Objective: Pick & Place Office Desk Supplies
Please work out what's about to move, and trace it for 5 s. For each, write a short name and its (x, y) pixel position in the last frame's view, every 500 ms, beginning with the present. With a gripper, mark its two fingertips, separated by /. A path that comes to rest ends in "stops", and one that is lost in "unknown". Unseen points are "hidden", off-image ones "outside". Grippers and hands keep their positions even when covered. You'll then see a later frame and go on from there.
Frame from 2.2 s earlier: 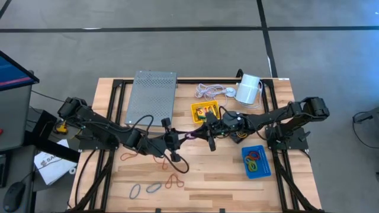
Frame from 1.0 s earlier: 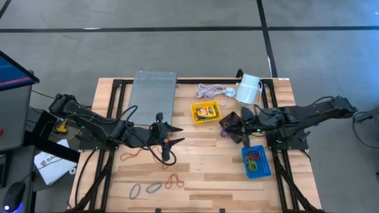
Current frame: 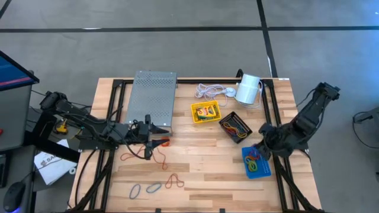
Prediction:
purple hair tie: (254, 151) (253, 154) (253, 158) (253, 158) hidden hidden hidden (256, 160) stops
thin red rubber band: (174, 182) (174, 182) (174, 182) (174, 182) (174, 182) (174, 182) (174, 182) (174, 182) (174, 182) (177, 179) (181, 166)
robot's left gripper: (169, 132)/(170, 139) (169, 132)/(170, 139) (169, 132)/(170, 140) (169, 133)/(169, 140) (168, 147)/(166, 154) (175, 165)/(173, 173) (176, 171)/(174, 178) (173, 173)/(171, 179) (174, 174)/(173, 175) (175, 176)/(175, 176) (178, 162)/(178, 162)
robot's right gripper: (255, 147)/(255, 147) (259, 159)/(260, 159) (256, 159)/(256, 159) (254, 159)/(259, 153) (244, 159)/(247, 154) (227, 156)/(229, 151) (226, 154)/(227, 149) (222, 157)/(224, 153) (222, 159)/(223, 154) (221, 159)/(222, 154) (214, 155)/(214, 149)

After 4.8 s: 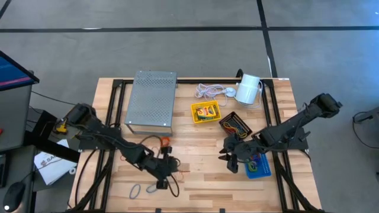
thin red rubber band: (179, 175) (184, 152) (189, 141) (190, 140) (191, 139) (192, 138) (194, 138) (204, 133) (225, 123) (235, 121) (232, 124)
robot's left gripper: (177, 171)/(177, 171) (180, 147)/(180, 147) (188, 136)/(188, 136) (189, 134)/(189, 134) (190, 133)/(190, 133) (190, 133)/(190, 133) (189, 131)/(191, 136) (182, 122)/(185, 132) (170, 129)/(171, 136) stops
robot's right gripper: (219, 157)/(219, 153) (204, 146)/(204, 137) (200, 135)/(202, 128) (193, 136)/(195, 129) (189, 138)/(191, 131) (188, 137)/(188, 137) (188, 138)/(188, 138) (197, 132)/(197, 132) (229, 113)/(229, 113) (234, 121)/(234, 121) (231, 127)/(231, 127)

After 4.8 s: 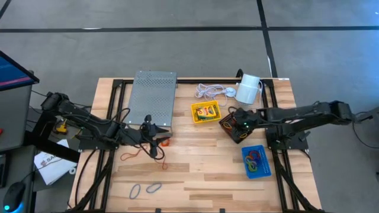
robot's left gripper: (169, 131)/(170, 137) (169, 131)/(170, 137) (169, 131)/(170, 137) (169, 131)/(170, 137) (170, 139)/(170, 145) (170, 143)/(170, 148) (167, 142)/(166, 147) (166, 143)/(166, 148) (166, 144)/(166, 148) (165, 149)/(165, 149) (166, 155)/(166, 155)
robot's right gripper: (232, 126)/(232, 126) (230, 127)/(230, 127) (229, 126)/(229, 126) (227, 130)/(231, 125) (222, 126)/(226, 121) (221, 126)/(224, 121) (220, 130)/(223, 125) (220, 131)/(222, 126) (219, 132)/(221, 126) stops

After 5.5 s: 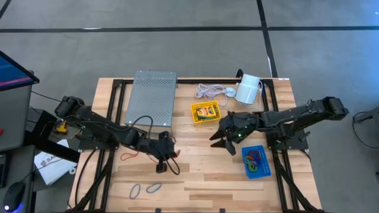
orange hair tie: (177, 154) (190, 155) (193, 153) (194, 152) (194, 152) (213, 148) (243, 146) (253, 157) (254, 160) (255, 163) (256, 165)
robot's left gripper: (177, 156)/(177, 156) (188, 159)/(188, 159) (190, 154)/(190, 154) (191, 154)/(191, 154) (191, 152)/(191, 153) (184, 147)/(183, 155) (174, 155)/(172, 162) (171, 155)/(170, 161) (171, 155)/(170, 161) (171, 155)/(170, 161) (169, 161)/(167, 166)
robot's right gripper: (211, 146)/(210, 140) (208, 151)/(205, 143) (200, 156)/(196, 147) (194, 156)/(191, 149) (192, 153)/(192, 152) (205, 146)/(205, 146) (245, 144)/(245, 144) (255, 157)/(256, 157) (254, 159)/(255, 159) (255, 163)/(258, 158) (252, 161)/(258, 154)

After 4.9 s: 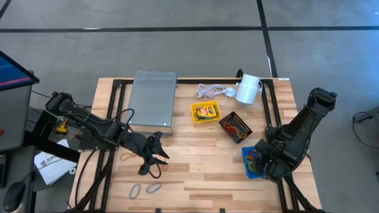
thin orange rubber band: (160, 158) hidden hidden hidden hidden hidden hidden (168, 162) (177, 151) (183, 138) (185, 135)
robot's left gripper: (169, 159)/(167, 164) (168, 167)/(167, 172) (164, 164)/(162, 169) (162, 164)/(161, 169) (163, 163)/(162, 167) (165, 159)/(164, 163) (163, 164)/(163, 164) (167, 160)/(167, 160) (180, 149)/(180, 149) (186, 134)/(186, 134) (187, 133)/(187, 133)
robot's right gripper: (253, 160)/(260, 152) (248, 166)/(252, 158) (241, 162)/(245, 153) (235, 161)/(238, 151) (231, 162)/(234, 153) (230, 164)/(233, 154) (228, 165)/(231, 155) (220, 159)/(222, 149) (203, 147)/(204, 137) (192, 143)/(194, 134) (191, 137)/(193, 128)

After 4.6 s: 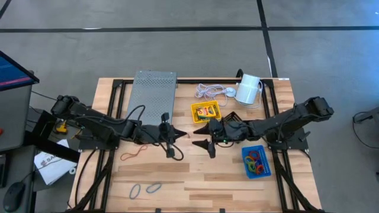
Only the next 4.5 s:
thin orange rubber band: (184, 135) (185, 135) (185, 135) (186, 135) (187, 137) (196, 135) (215, 126) (235, 118) (233, 122) (231, 125)
robot's left gripper: (187, 133)/(187, 133) (187, 132)/(187, 132) (188, 131)/(188, 131) (189, 132)/(189, 132) (189, 132)/(189, 133) (183, 128)/(184, 137) (174, 140)/(173, 147) (166, 154)/(165, 160) (161, 166)/(160, 171) (159, 175)/(158, 180)
robot's right gripper: (192, 142)/(193, 132) (191, 137)/(193, 128) (191, 136)/(192, 128) (181, 137)/(182, 130) (182, 135)/(182, 135) (185, 134)/(185, 134) (212, 117)/(212, 117) (234, 116)/(234, 116) (235, 123)/(235, 123) (234, 126)/(234, 126)

